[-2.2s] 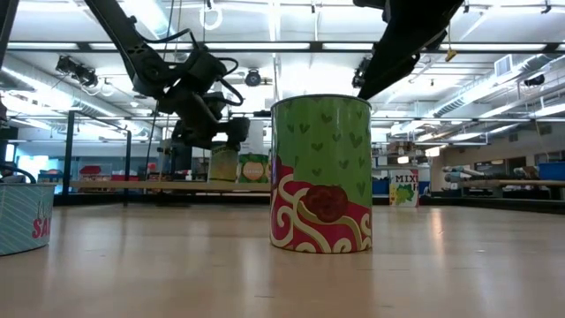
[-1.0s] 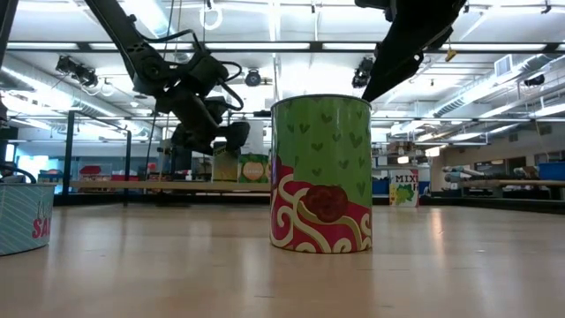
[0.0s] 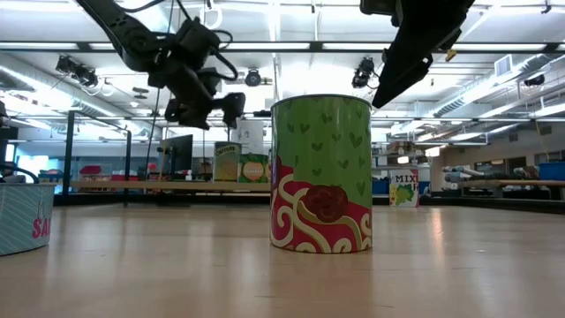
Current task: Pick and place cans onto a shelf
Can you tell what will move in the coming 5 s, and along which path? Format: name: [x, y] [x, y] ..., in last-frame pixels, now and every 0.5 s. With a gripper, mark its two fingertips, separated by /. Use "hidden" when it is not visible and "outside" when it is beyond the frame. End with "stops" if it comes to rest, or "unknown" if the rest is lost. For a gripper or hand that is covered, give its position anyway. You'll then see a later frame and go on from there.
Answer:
robot's left gripper: [211, 128]/[237, 126] [203, 133]/[226, 133] [203, 144]/[225, 140] [207, 149]/[229, 146] [205, 147]/[227, 145] [210, 121]/[231, 116] [210, 75]/[223, 61] [213, 55]/[214, 27] [205, 70]/[204, 43] [205, 70]/[204, 43] [204, 74]/[203, 47]
robot's right gripper: [381, 86]/[375, 106] [375, 86]/[370, 106] [371, 88]/[368, 107] [359, 87]/[356, 104] [359, 87]/[357, 105] [374, 85]/[369, 101] outside outside outside outside outside

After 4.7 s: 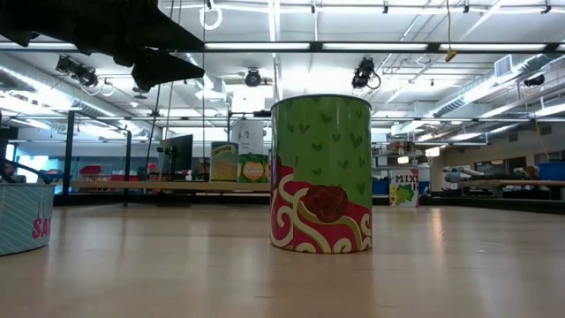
peas can: hidden hidden hidden [547, 117] hidden [290, 175] [284, 176] [272, 176] [256, 176] [245, 176] [245, 176]
robot's left gripper: [204, 73]/[203, 47] [203, 75]/[201, 49] [202, 74]/[199, 47] [203, 68]/[200, 43] [168, 67]/[161, 45] [147, 75]/[139, 55] [158, 89]/[152, 72] [176, 90]/[163, 74] [225, 89]/[219, 74] [244, 98]/[239, 85] [256, 130]/[250, 119]
robot's right gripper: outside outside outside [481, 89]/[486, 110] [332, 137]/[327, 143] [292, 150]/[287, 157] [342, 128]/[338, 131] [278, 145]/[280, 149] [308, 115]/[308, 122] [343, 116]/[337, 122] [342, 133]/[338, 137]

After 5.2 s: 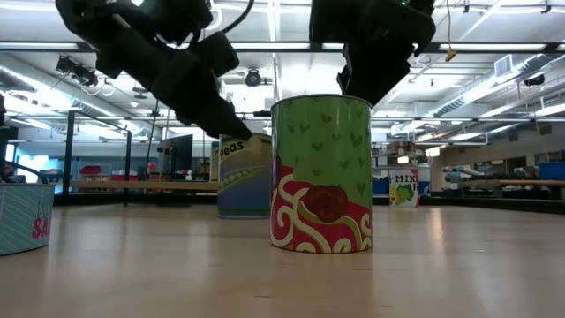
peas can: [245, 176] [245, 176] [237, 151] [196, 122] [210, 148] [214, 154] [215, 156] stops
robot's left gripper: [257, 146]/[250, 137] [262, 158]/[256, 154] [251, 133]/[253, 126] [205, 106]/[211, 105] [219, 134]/[225, 132] [219, 140]/[228, 138] [219, 141]/[228, 138] [221, 147]/[231, 145] [220, 147]/[231, 145] [221, 146]/[232, 144] [227, 134]/[237, 130]
robot's right gripper: [339, 132]/[336, 136] [340, 132]/[336, 136] [340, 132]/[337, 136] [343, 124]/[339, 131] [345, 120]/[340, 130] [346, 120]/[341, 130] [346, 120]/[341, 130] [347, 121]/[342, 130] stops

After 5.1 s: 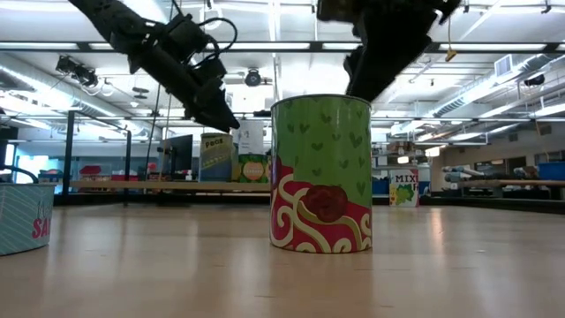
green and red spaghetti sauce can: [321, 174] [321, 174] [295, 173] [237, 172] [251, 172] [262, 172] [259, 173] [257, 173] [257, 173] [260, 173] [260, 166]
robot's left gripper: [230, 131]/[239, 127] [219, 85]/[220, 69] [187, 87]/[161, 47] [191, 62]/[142, 11] [206, 145]/[163, 117] [260, 144]/[260, 130] [208, 93]/[172, 44] [224, 118]/[179, 81] [249, 124]/[199, 89] [279, 130]/[235, 101] [300, 142]/[263, 121]
robot's right gripper: [348, 113]/[341, 123] [371, 110]/[355, 123] [348, 138]/[334, 157] [288, 105]/[286, 120] [292, 176]/[294, 176] [329, 192]/[326, 192] [353, 192]/[343, 201] [335, 182]/[329, 191] stops

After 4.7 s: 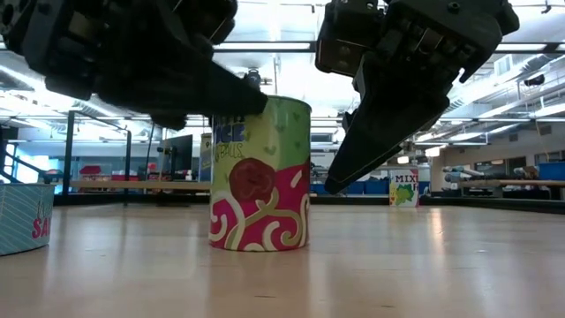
green and red spaghetti sauce can: [260, 173] [258, 152] [218, 93] [187, 83] [178, 118] [170, 152] [168, 159] [173, 158] stops
robot's left gripper: [301, 130]/[261, 103] [299, 142]/[277, 128] [232, 57]/[223, 41] [176, 95]/[186, 93] [173, 133]/[182, 132] [172, 149]/[179, 150] [173, 150]/[181, 151] [180, 144]/[186, 144] stops
robot's right gripper: [331, 178]/[327, 190] [343, 177]/[335, 189] [360, 121]/[349, 145] [356, 114]/[344, 139] stops

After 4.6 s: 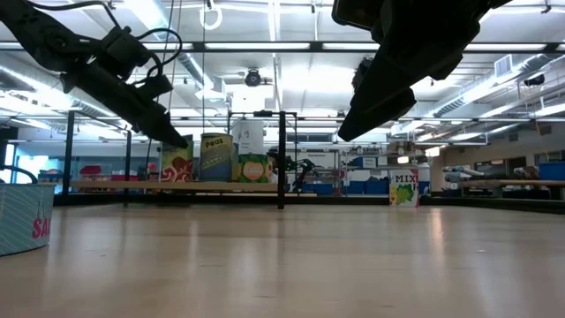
white mixed fruit can: [403, 188] [403, 188] [403, 188] [403, 188] [403, 187] [402, 187] [378, 180] [319, 162] [266, 175] [253, 183] [248, 183]
robot's left gripper: [180, 143]/[187, 146] [179, 140]/[187, 145] [182, 124]/[191, 127] [194, 71]/[196, 50] [196, 71]/[194, 46] [195, 75]/[191, 50] [194, 76]/[192, 52] [194, 77]/[196, 57] [192, 82]/[195, 66] [192, 86]/[189, 65] [175, 108]/[166, 91]
robot's right gripper: [353, 113]/[341, 138] [353, 113]/[341, 138] [357, 87]/[342, 111] [352, 98]/[363, 98] [384, 154]/[415, 152] [389, 178]/[419, 176] [374, 166]/[397, 165] [315, 132]/[341, 137] [240, 158]/[273, 160] [232, 129]/[273, 132] [290, 160]/[320, 144]

